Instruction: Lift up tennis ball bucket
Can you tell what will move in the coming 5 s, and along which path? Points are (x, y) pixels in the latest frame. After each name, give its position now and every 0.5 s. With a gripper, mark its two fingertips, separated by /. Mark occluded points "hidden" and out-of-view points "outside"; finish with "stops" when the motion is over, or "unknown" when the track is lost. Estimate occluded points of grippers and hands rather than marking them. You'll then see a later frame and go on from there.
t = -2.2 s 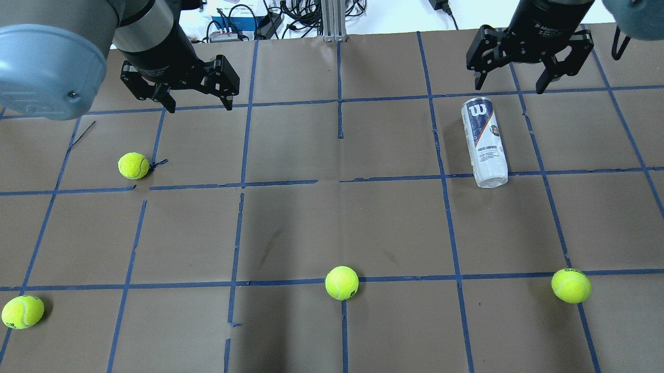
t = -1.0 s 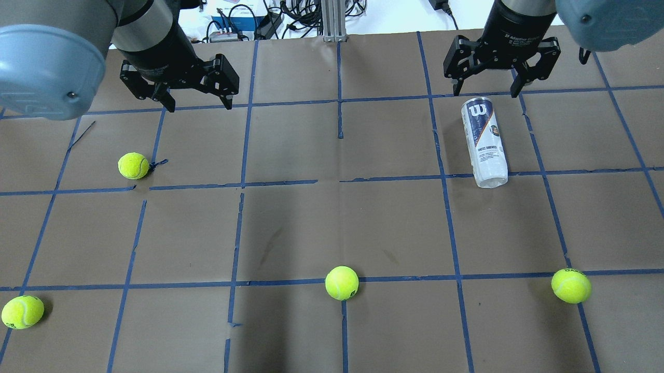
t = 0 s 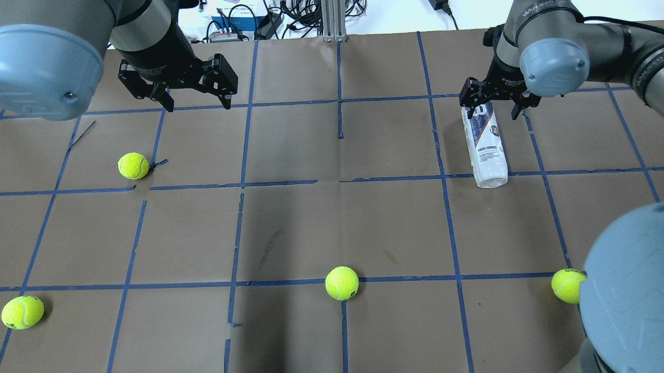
white and blue tennis ball can: (485, 142) (485, 142) (485, 142) (485, 139) (462, 116) (416, 89) (370, 93) (349, 105) (343, 117) (340, 124) (340, 127)
robot's right gripper: (469, 113)/(511, 114) (469, 122)/(507, 123) (465, 133)/(502, 135) (469, 140)/(496, 139) (464, 120)/(489, 115) (400, 93)/(419, 77) (352, 105)/(362, 84) (346, 117)/(349, 94) (338, 129)/(340, 104) (337, 139)/(339, 109) (339, 122)/(342, 89)

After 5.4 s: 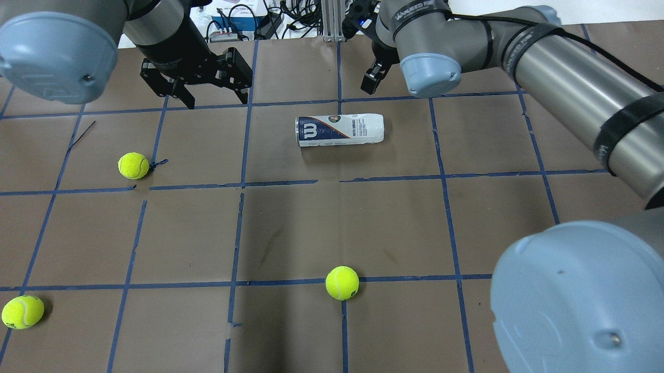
white and blue tennis ball can: (340, 130) (340, 130) (340, 130) (340, 130) (342, 129) (348, 127) (345, 122) (319, 112) (292, 102) (273, 99) (275, 109)
robot's left gripper: (195, 104)/(243, 99) (236, 102)/(276, 94) (287, 118)/(318, 105) (292, 125)/(320, 110) (293, 127)/(320, 113) (309, 121)/(325, 111) (318, 98)/(320, 96) (301, 67)/(303, 65) (282, 64)/(285, 64) (281, 79)/(283, 79) (276, 88)/(288, 90)
robot's right gripper: (366, 94)/(384, 64) (408, 74)/(440, 50) (449, 80)/(493, 68) (453, 82)/(502, 78) stops

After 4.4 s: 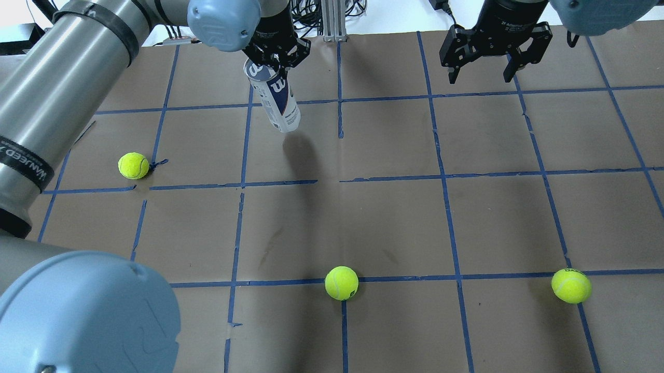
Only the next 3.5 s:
white and blue tennis ball can: (273, 95) (275, 109) stops
robot's left gripper: (280, 74)/(282, 74) (281, 89)/(284, 90) (259, 76)/(295, 79) (212, 71)/(264, 74) (163, 96)/(219, 96) (154, 111)/(208, 112) (162, 106)/(215, 105) (160, 101)/(214, 101)

